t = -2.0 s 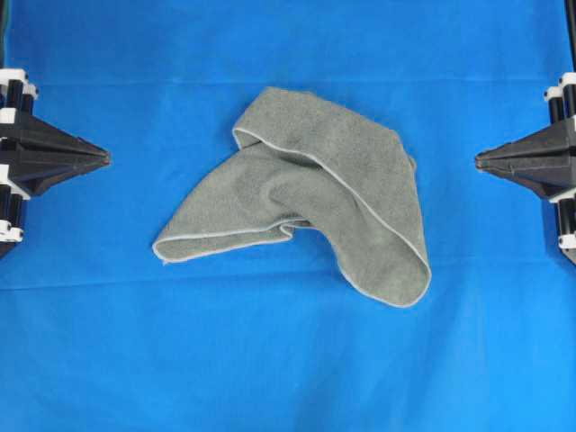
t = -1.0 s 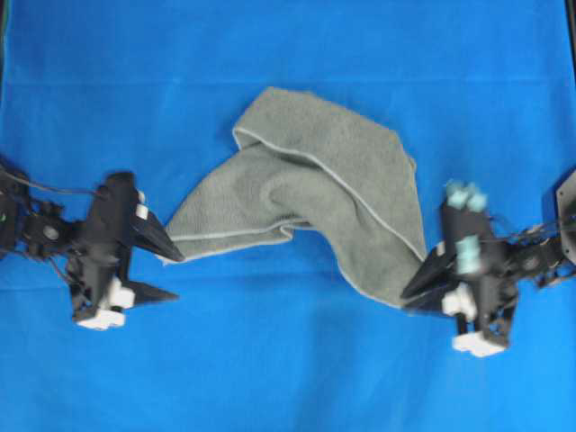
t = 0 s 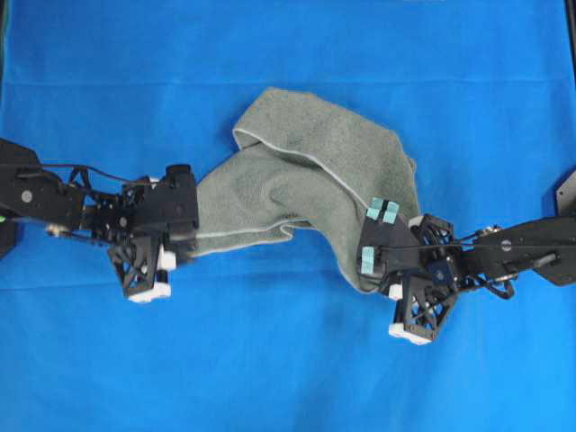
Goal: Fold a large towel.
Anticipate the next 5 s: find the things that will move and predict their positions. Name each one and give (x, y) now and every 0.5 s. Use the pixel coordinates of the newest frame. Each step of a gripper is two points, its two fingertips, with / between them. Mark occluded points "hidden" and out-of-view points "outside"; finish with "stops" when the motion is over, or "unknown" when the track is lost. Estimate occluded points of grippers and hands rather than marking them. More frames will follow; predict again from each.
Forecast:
grey towel: (308, 193) (305, 190) (295, 187) (294, 157) (291, 82) (286, 132) (284, 275) (294, 286) (344, 168) (331, 161) (333, 212)
robot's left gripper: (180, 241)/(182, 261) (172, 237)/(173, 245) (164, 200)/(164, 210) (121, 148)/(120, 159) outside (43, 73)/(41, 88) outside (16, 126)/(9, 142) (114, 21)/(119, 28) (132, 54)/(136, 63) (156, 218)/(156, 226)
robot's right gripper: (379, 302)/(383, 285) (371, 308)/(373, 290) (396, 269)/(395, 245) (453, 164)/(458, 138) outside (568, 62)/(574, 38) outside outside (574, 32)/outside (522, 58)/(541, 41) (472, 241)/(480, 226)

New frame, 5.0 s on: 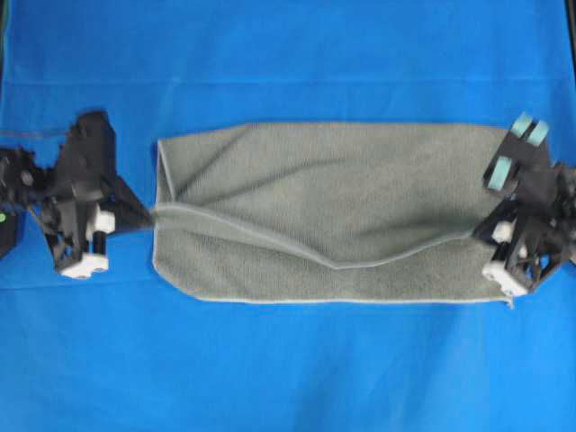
grey towel: (333, 212) (333, 216) (334, 219) (335, 220) (335, 220) (333, 216) (321, 196) (307, 172) (324, 167) (382, 187) (440, 207)
robot's left gripper: (155, 217)/(156, 225) (158, 266)/(158, 274) (157, 250)/(154, 304) (175, 196)/(175, 247) (186, 143)/(195, 189) (188, 148)/(192, 171) (171, 141)/(173, 148) (157, 145)/(158, 154) (169, 232)/(167, 243) (294, 371)/(291, 383) (443, 417)/(442, 430)
robot's right gripper: (472, 241)/(480, 226) (472, 285)/(480, 270) (468, 315)/(488, 276) (478, 212)/(517, 170) (453, 168)/(485, 130) (439, 158)/(460, 127) (449, 141)/(460, 126) (457, 137)/(468, 117) (449, 54)/(466, 37) outside outside

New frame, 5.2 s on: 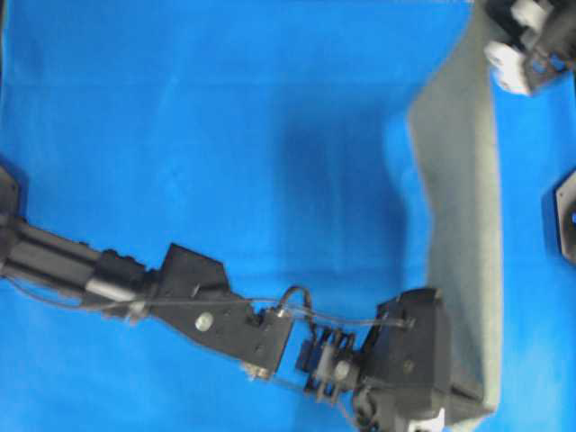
grey towel: (461, 214) (396, 234) (341, 248) (327, 238) (311, 227) (311, 227) (311, 227) (311, 227) (310, 211) (308, 185) (307, 159)
robot's left gripper: outside (371, 420)/(370, 430) (263, 388)/(263, 397) (269, 343)/(270, 406) (228, 322)/(222, 389) (207, 170)/(197, 243) (215, 31)/(233, 96) (267, 16)/(291, 63) (283, 40)/(300, 74) (288, 52)/(291, 59) outside
robot's right gripper: outside (408, 50)/(421, 31) (301, 71)/(308, 52) (289, 86)/(302, 28) (304, 91)/(318, 28) (401, 133)/(417, 66) (411, 95)/(438, 44) (386, 91)/(415, 52) (382, 100)/(406, 65) (386, 87)/(395, 73) (388, 12)/outside

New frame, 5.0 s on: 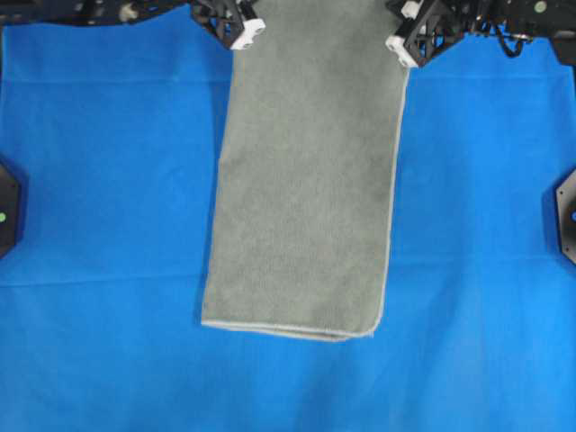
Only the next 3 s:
grey towel: (307, 158) (300, 197) (298, 229) (297, 241) stops
robot's left gripper: outside (223, 90)/(225, 100) (210, 254)/(209, 263) (219, 280)/(217, 290) (213, 310)/(195, 359) (148, 274)/(120, 334) (49, 161)/(30, 227)
robot's right gripper: (388, 12)/outside (378, 118)/(386, 97) (363, 250)/(366, 229) (350, 286)/(353, 266) (352, 372)/(347, 317) (377, 340)/(370, 272) (499, 232)/(496, 159)

